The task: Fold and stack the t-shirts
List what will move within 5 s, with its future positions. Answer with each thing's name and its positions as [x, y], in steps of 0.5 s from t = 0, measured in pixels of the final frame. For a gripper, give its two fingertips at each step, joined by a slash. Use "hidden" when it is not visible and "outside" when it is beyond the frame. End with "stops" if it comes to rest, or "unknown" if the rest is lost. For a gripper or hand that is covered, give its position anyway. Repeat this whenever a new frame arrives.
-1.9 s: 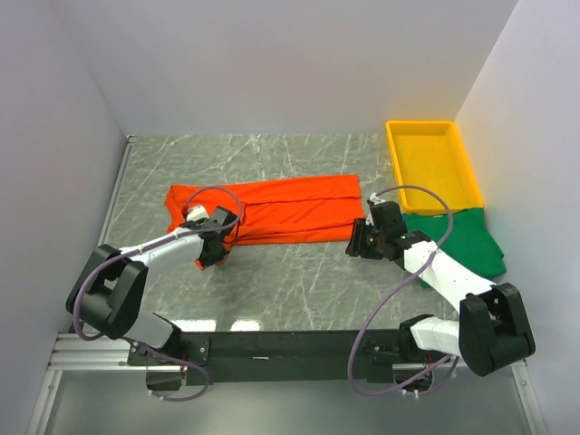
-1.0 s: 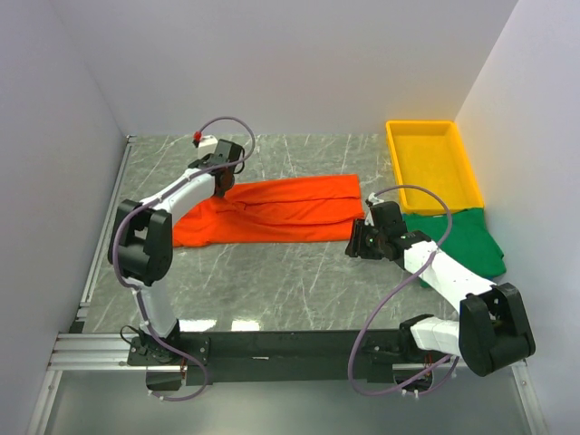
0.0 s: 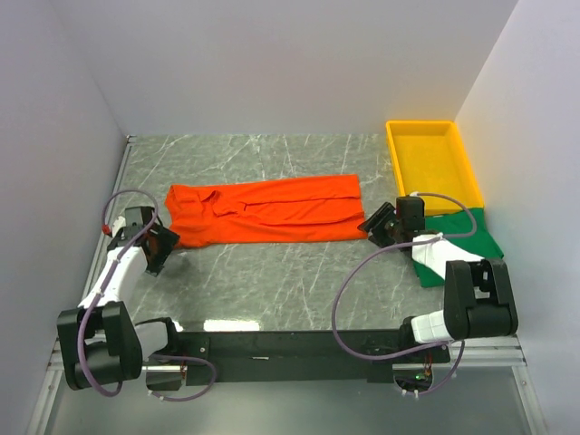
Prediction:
orange t-shirt: [264, 213] [264, 213] [264, 213] [264, 215] [266, 223] [267, 229] stops
robot's left gripper: [162, 264]/[175, 243] [167, 255]/[175, 237] [166, 251]/[172, 236] [164, 246]/[164, 246] [157, 249]/[158, 249] [152, 278]/[165, 258] [148, 256]/[166, 231] [199, 239]/[218, 219] [213, 228]/[231, 210] [218, 230]/[236, 212] [241, 204]/[261, 189]
robot's right gripper: [359, 227]/[369, 236] [357, 225]/[365, 236] [355, 224]/[362, 234] [363, 234]/[363, 234] [370, 239]/[370, 239] [374, 242]/[383, 248] [370, 232]/[385, 237] [364, 239]/[380, 243] stops

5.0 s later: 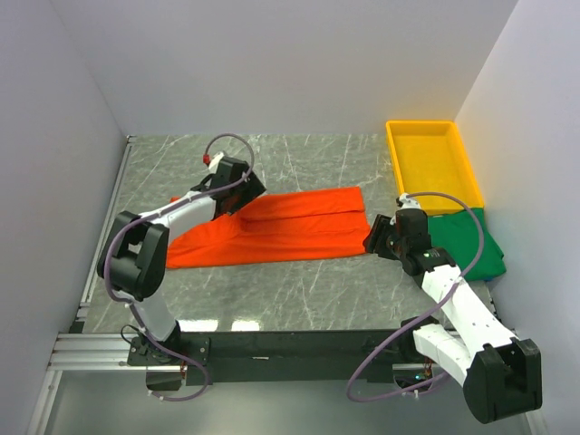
robot's left gripper: [242, 204]/[263, 189] [202, 216]/[219, 199] [169, 259]/[180, 241] [165, 260]/[176, 240] [146, 242]/[168, 220] [155, 230]/[185, 216] stops
robot's right gripper: [364, 242]/[379, 246] [353, 244]/[362, 246] [337, 239]/[345, 239] [336, 233]/[344, 231] [321, 238]/[327, 232] [311, 235]/[316, 229] [311, 236]/[314, 233] [314, 233]/[314, 233] [316, 229]/[316, 229] [316, 227]/[320, 223] [287, 227]/[291, 222]

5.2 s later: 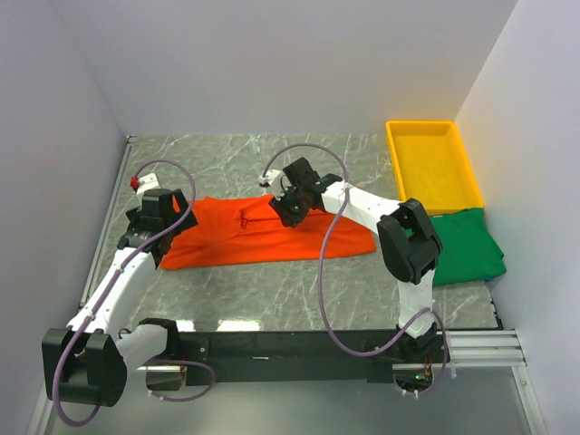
robot's left gripper: [157, 229]/[187, 216] [159, 228]/[189, 216] [160, 228]/[189, 216] [160, 228]/[189, 216] [160, 228]/[190, 216] [160, 228]/[190, 216] [160, 232]/[189, 219] [166, 244]/[191, 229] [168, 246]/[191, 231] [169, 217]/[192, 206] [196, 178]/[221, 174]
robot's right gripper: [285, 224]/[288, 220] [341, 215]/[346, 212] [358, 224]/[364, 224] [363, 224]/[370, 224] [366, 225]/[370, 226] [369, 224]/[369, 224] [367, 220]/[374, 221] [341, 230]/[348, 229] [327, 247]/[334, 246] [313, 261]/[319, 258] [260, 317]/[265, 312]

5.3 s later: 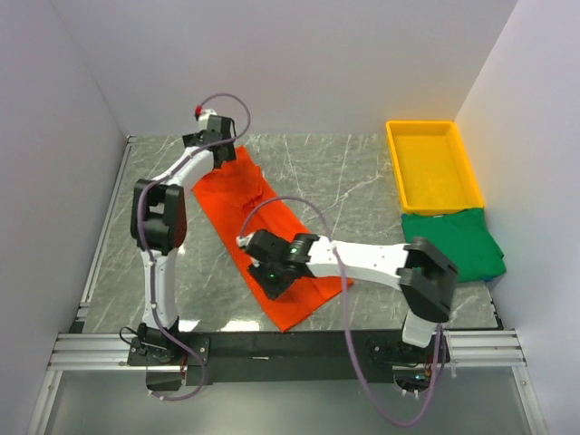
robot's left gripper: [196, 162]/[222, 156] [200, 178]/[223, 166] [214, 197]/[235, 188] [225, 177]/[248, 171] [217, 160]/[244, 152] [197, 241]/[226, 227] [219, 303]/[248, 292] [225, 314]/[252, 304] [228, 317]/[251, 309] [233, 319]/[247, 315] [247, 329]/[247, 329]
robot's right gripper: [269, 296]/[275, 291] [287, 299]/[292, 294] [284, 308]/[287, 306] [257, 303]/[260, 301] [264, 279]/[267, 276] [323, 279]/[332, 276] [320, 280]/[329, 278] [319, 287]/[326, 285] [321, 288]/[321, 288] [320, 290]/[320, 290] [319, 305]/[319, 305]

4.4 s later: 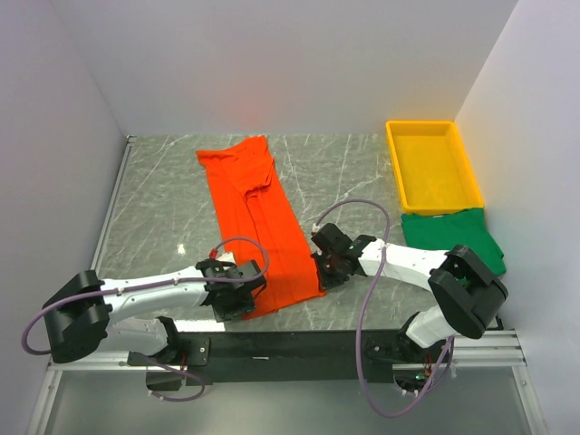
orange t-shirt: [262, 227] [261, 231] [264, 249] [257, 227] [256, 220] stops
robot's left gripper: [231, 317]/[248, 312] [248, 319]/[248, 319] [251, 336]/[251, 336] [222, 268]/[222, 268] [218, 237]/[218, 237] [219, 227]/[219, 227] [217, 221]/[217, 221] [217, 222]/[218, 221] [201, 222]/[216, 211] [237, 243]/[244, 239] [244, 254]/[251, 250]
robot's right gripper: [320, 289]/[320, 289] [319, 294]/[319, 294] [324, 311]/[324, 311] [296, 247]/[296, 247] [296, 227]/[296, 227] [293, 215]/[293, 215] [290, 207]/[290, 207] [290, 205]/[290, 205] [293, 208]/[298, 207] [278, 220]/[280, 219] [271, 210]/[273, 210]

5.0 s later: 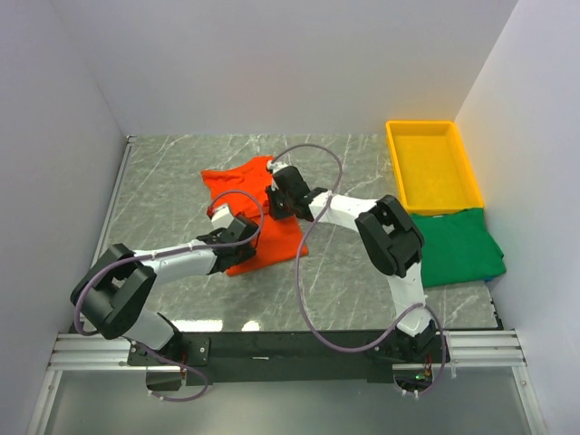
robot's left gripper: [244, 253]/[251, 250] [242, 260]/[249, 257] [237, 253]/[245, 249] [233, 258]/[240, 253] [221, 246]/[227, 240] [220, 214]/[222, 212] [218, 210]/[220, 207] [202, 203]/[208, 195] [221, 255]/[227, 250] [216, 271]/[221, 266] [203, 272]/[219, 257]
robot's right gripper: [271, 213]/[273, 212] [270, 183]/[272, 183] [255, 220]/[256, 220] [245, 217]/[246, 217] [256, 189]/[257, 190] [258, 197]/[259, 197] [268, 195]/[269, 196] [282, 194]/[283, 195] [273, 243]/[274, 243] [288, 255]/[290, 256] [295, 243]/[302, 243]

